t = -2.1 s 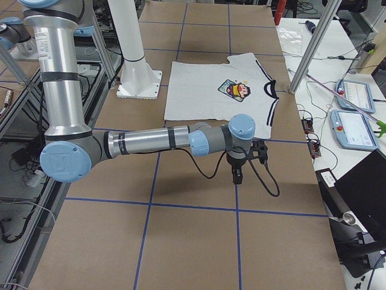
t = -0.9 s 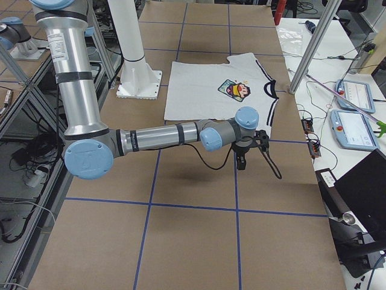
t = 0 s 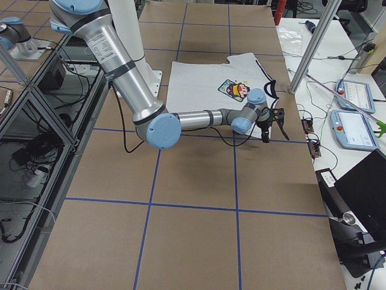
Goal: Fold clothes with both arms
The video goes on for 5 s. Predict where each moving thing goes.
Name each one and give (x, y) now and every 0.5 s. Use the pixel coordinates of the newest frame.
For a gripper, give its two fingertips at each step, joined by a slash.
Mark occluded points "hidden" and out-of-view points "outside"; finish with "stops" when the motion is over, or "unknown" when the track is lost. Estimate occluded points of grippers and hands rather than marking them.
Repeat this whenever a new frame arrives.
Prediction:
robot's left gripper: outside/(230, 2) outside/(230, 2) outside/(230, 2) outside/(230, 2) outside/(230, 2) outside/(230, 2) outside/(230, 2) (239, 1)/(234, 5) (243, 13)/(239, 17) (245, 31)/(243, 36) (247, 39)/(246, 44)
robot's right gripper: (268, 129)/(268, 142) (274, 130)/(273, 142) (272, 132)/(271, 142) (270, 137)/(270, 138) (266, 120)/(266, 120) (262, 101)/(262, 102) (267, 105)/(267, 105) (269, 98)/(267, 107) (264, 100)/(260, 113) (249, 106)/(247, 120) (248, 109)/(247, 124)

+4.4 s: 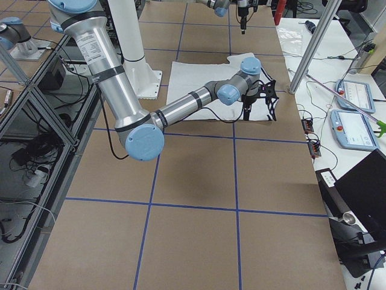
robot's left gripper: (244, 29)/(243, 34) (247, 39)/(246, 43) (249, 47)/(250, 52) (252, 50)/(252, 54) (252, 52)/(253, 55) (251, 54)/(251, 57) (254, 55)/(254, 55) (257, 55)/(257, 55) (257, 62)/(257, 62) (262, 63)/(262, 63) (256, 61)/(256, 64)
robot's right gripper: (250, 106)/(247, 120) (247, 109)/(247, 124) (251, 107)/(251, 122) (252, 107)/(252, 123) (252, 107)/(252, 123) (252, 108)/(252, 124) (252, 109)/(252, 124) (252, 110)/(252, 126) (251, 114)/(251, 129) (251, 114)/(250, 129) (248, 105)/(247, 120)

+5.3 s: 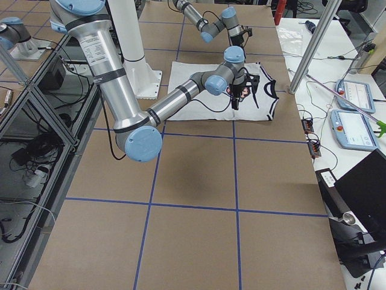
robot's left gripper: (245, 59)/(244, 63) (233, 55)/(232, 58) (232, 55)/(231, 57) (232, 54)/(231, 56) (232, 54)/(230, 56) (232, 54)/(231, 56) (232, 54)/(231, 56) (232, 54)/(231, 56) (232, 54)/(231, 56) (224, 54)/(224, 55) (195, 53)/(195, 52)
robot's right gripper: (240, 96)/(237, 110) (214, 91)/(206, 104) (200, 97)/(190, 107) (185, 104)/(175, 112) (175, 107)/(164, 113) (173, 110)/(162, 117) (172, 114)/(162, 120) (170, 115)/(162, 120) (167, 118)/(166, 119) (167, 115)/(167, 116) (163, 112)/(163, 112)

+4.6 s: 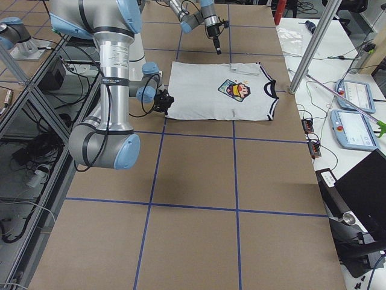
robot's left gripper: (220, 55)/(220, 55) (191, 52)/(192, 51) (181, 55)/(183, 57) (176, 59)/(178, 63) (172, 60)/(175, 65) (171, 61)/(173, 65) (171, 62)/(173, 65) (171, 64)/(171, 64) (168, 57)/(168, 57) (176, 49)/(176, 49) (208, 49)/(208, 49)
robot's right gripper: (167, 115)/(166, 115) (162, 112)/(162, 112) (157, 111)/(157, 111) (156, 112)/(156, 112) (155, 113)/(155, 113) (155, 113)/(155, 113) (156, 112)/(156, 112) (158, 111)/(158, 111) (157, 105)/(157, 105) (174, 98)/(174, 98) (207, 97)/(207, 97)

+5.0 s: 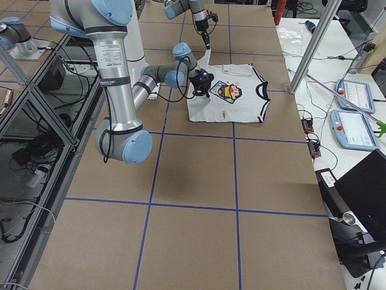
white printed T-shirt: (226, 92) (231, 93) (235, 93) (237, 93) stops
robot's left gripper: (208, 49)/(208, 50) (228, 55)/(228, 55) (235, 55)/(235, 55) (241, 56)/(241, 56) (245, 57)/(245, 57) (247, 57)/(247, 57) (248, 55)/(250, 57) (246, 52)/(249, 56) (243, 50)/(246, 52) stops
robot's right gripper: (208, 97)/(208, 97) (236, 105)/(236, 105) (251, 111)/(251, 111) (254, 114)/(254, 114) (256, 116)/(256, 116) (257, 117)/(257, 117) (260, 109)/(256, 114) (240, 102)/(232, 113) (221, 106)/(212, 117) (216, 113)/(207, 122) (214, 116)/(208, 122)

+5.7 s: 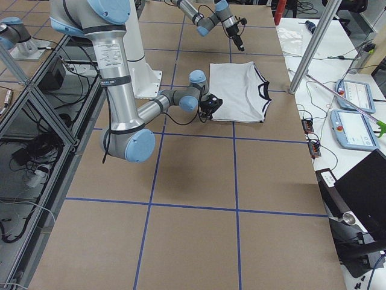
white printed T-shirt: (238, 93) (234, 93) (218, 97) (202, 100) (191, 102) (191, 102) (191, 102) (191, 102) (198, 99) (213, 94) (223, 90)
robot's left gripper: (241, 50)/(243, 51) (237, 49)/(239, 49) (216, 52)/(219, 50) (203, 60)/(205, 59) (197, 63)/(201, 66) (196, 67)/(199, 71) (196, 68)/(200, 72) (198, 69)/(200, 71) (207, 65)/(207, 65) (234, 61)/(234, 61) (256, 66)/(256, 66)
robot's right gripper: (211, 118)/(211, 118) (201, 110)/(201, 110) (168, 99)/(168, 99) (148, 95)/(145, 97) (169, 90)/(160, 98) (200, 90)/(190, 101) (204, 93)/(193, 104) (204, 93)/(194, 104) (205, 94)/(194, 105) (206, 95)/(195, 106) (208, 93)/(198, 104)

